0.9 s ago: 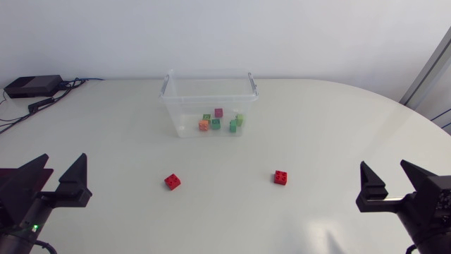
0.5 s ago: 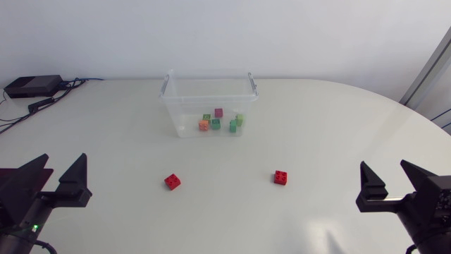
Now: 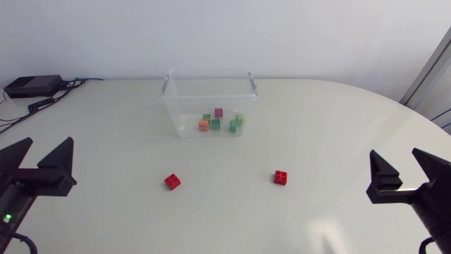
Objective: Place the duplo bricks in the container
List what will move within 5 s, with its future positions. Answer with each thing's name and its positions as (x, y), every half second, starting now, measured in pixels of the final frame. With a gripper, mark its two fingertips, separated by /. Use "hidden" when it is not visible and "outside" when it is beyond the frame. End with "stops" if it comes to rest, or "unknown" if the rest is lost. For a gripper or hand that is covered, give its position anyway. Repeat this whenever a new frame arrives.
red duplo brick: (173, 182) (173, 182) (173, 182) (173, 182) (173, 182) (174, 183) (174, 183) (175, 180) (180, 135) (185, 90) (184, 75)
red duplo brick: (280, 178) (280, 178) (280, 178) (280, 178) (280, 178) (280, 178) (280, 182) (280, 174) (268, 132) (256, 90) (241, 76)
robot's left gripper: (36, 142)/(79, 143) (92, 135)/(124, 138) (140, 159)/(161, 173) (163, 178)/(174, 199) (175, 180)/(178, 192) (175, 172)/(178, 182) (174, 178)/(177, 202) (174, 180)/(176, 190) (177, 145)/(179, 154) (183, 92)/(188, 99) (182, 78)/(188, 83)
robot's right gripper: (365, 155)/(409, 154) (342, 143)/(379, 138) (313, 169)/(339, 158) (299, 189)/(315, 167) (285, 190)/(293, 169) (278, 189)/(283, 174) (279, 191)/(281, 183) (279, 186)/(281, 175) (276, 148)/(279, 138) (253, 99)/(258, 93) (236, 82)/(242, 77)

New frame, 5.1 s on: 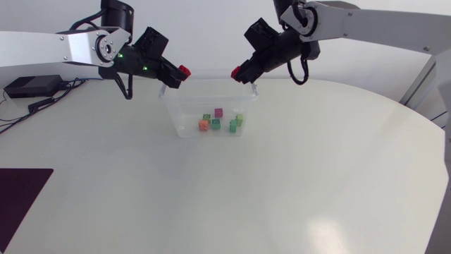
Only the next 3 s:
red duplo brick: (184, 72) (187, 113) stops
red duplo brick: (237, 73) (237, 111) (227, 113) stops
robot's left gripper: (181, 75)/(188, 81) (162, 57)/(184, 70) (109, 50)/(142, 65) (71, 72)/(111, 86) (46, 100)/(92, 112) (45, 131)/(90, 140) (50, 146)/(92, 151)
robot's right gripper: (235, 82)/(240, 77) (228, 90)/(244, 76) (272, 62)/(299, 45) (316, 88)/(352, 74) (352, 112)/(395, 102) (365, 136)/(411, 129) (361, 148)/(405, 145)

